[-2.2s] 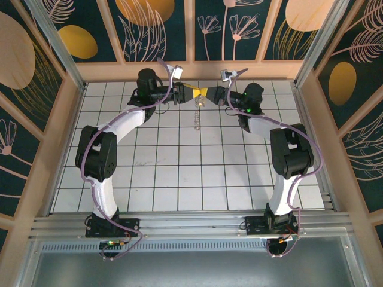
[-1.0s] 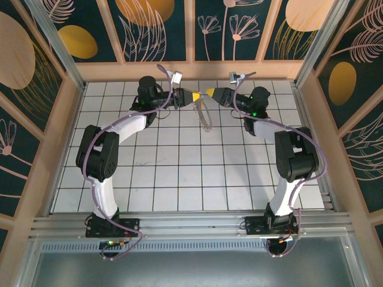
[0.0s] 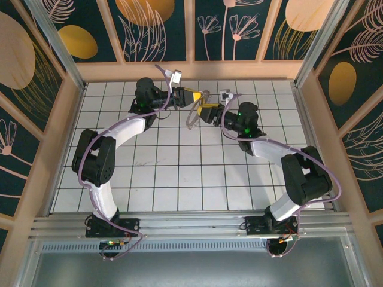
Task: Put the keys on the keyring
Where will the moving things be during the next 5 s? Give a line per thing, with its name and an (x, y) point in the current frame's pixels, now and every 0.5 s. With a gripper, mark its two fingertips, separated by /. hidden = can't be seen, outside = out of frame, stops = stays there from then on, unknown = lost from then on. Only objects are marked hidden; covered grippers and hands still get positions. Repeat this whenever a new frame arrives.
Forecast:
large metal keyring plate: (197, 109) (198, 111) (197, 111) (193, 106) (188, 101) (185, 97) (188, 100) (198, 112) stops
key with yellow tag: (202, 103) (201, 102) (201, 101) (198, 100) (195, 99) (193, 98) (194, 99) (200, 104) stops
robot's left gripper: (200, 94)/(200, 95) (200, 94)/(200, 94) (200, 93)/(200, 93) (199, 94)/(199, 94) (198, 94)/(198, 94) (195, 88)/(195, 89) (195, 89)/(195, 89) (199, 93)/(199, 93) stops
robot's right gripper: (199, 108)/(204, 106) (201, 101)/(209, 99) (201, 104)/(202, 103) (198, 107)/(198, 107) (196, 108)/(196, 108) (190, 101)/(190, 101) (190, 102)/(191, 102) (199, 112)/(205, 109) (216, 98)/(220, 97) (209, 92)/(212, 92) (207, 90)/(209, 90)

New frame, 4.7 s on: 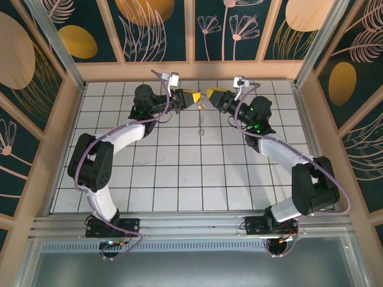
large metal keyring plate: (201, 114) (197, 113) (198, 114) (197, 113) (197, 114) (198, 117) (198, 120) stops
key with yellow tag: (200, 105) (200, 105) (199, 105) (199, 105) (199, 106) (201, 110) (202, 113) stops
robot's left gripper: (199, 95)/(200, 95) (199, 94)/(199, 94) (200, 95)/(200, 95) (200, 95)/(200, 95) (199, 94)/(199, 95) (195, 93)/(197, 96) (194, 97)/(196, 101) (197, 100)/(198, 104) (199, 99)/(200, 102) (199, 102)/(199, 105) (200, 104)/(200, 104)
robot's right gripper: (208, 90)/(211, 89) (206, 92)/(208, 92) (203, 94)/(204, 94) (203, 94)/(203, 94) (202, 94)/(202, 94) (203, 101)/(203, 101) stops

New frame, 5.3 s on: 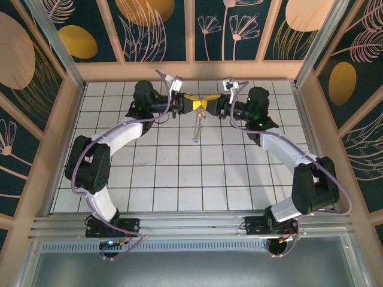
large metal keyring plate: (199, 121) (201, 121) (198, 122) (197, 122) (197, 121) (200, 120) (199, 123) (198, 122) (200, 119) (201, 115) (203, 111)
key with yellow tag: (202, 113) (203, 114) (206, 116) (202, 116) (200, 116) (203, 115) (203, 112) (204, 111) (204, 109) (204, 107) (205, 105)
robot's left gripper: (200, 103)/(200, 103) (201, 105)/(201, 105) (201, 104)/(201, 104) (202, 105)/(202, 105) (202, 105)/(202, 105) (201, 103)/(201, 103) (201, 105)/(201, 105) (201, 107)/(201, 107) (200, 107)/(200, 107) (201, 107)/(201, 107) (191, 98)/(196, 103)
robot's right gripper: (202, 101)/(204, 99) (215, 110)/(221, 107) (205, 120)/(211, 115) (197, 120)/(203, 116) (198, 118)/(198, 118) (202, 117)/(202, 117) (203, 115)/(203, 115) (204, 112)/(204, 112) (201, 111)/(201, 111) (207, 112)/(207, 112) (205, 103)/(205, 103)

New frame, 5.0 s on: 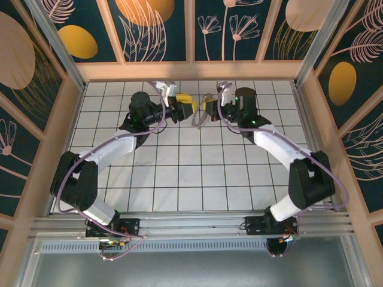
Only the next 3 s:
large metal keyring plate: (203, 111) (194, 113) (192, 124) (192, 132) stops
key with yellow tag: (205, 105) (201, 118) (200, 138) (199, 150) stops
robot's left gripper: (191, 98)/(197, 103) (183, 96)/(190, 100) (181, 103)/(189, 107) (156, 106)/(174, 109) (100, 128)/(123, 122) (100, 137)/(122, 132) (102, 130)/(123, 127)
robot's right gripper: (205, 103)/(205, 103) (200, 111)/(200, 111) (198, 148)/(201, 148) (220, 118)/(237, 120) (262, 117)/(282, 126) (258, 132)/(278, 136) (260, 130)/(280, 133)

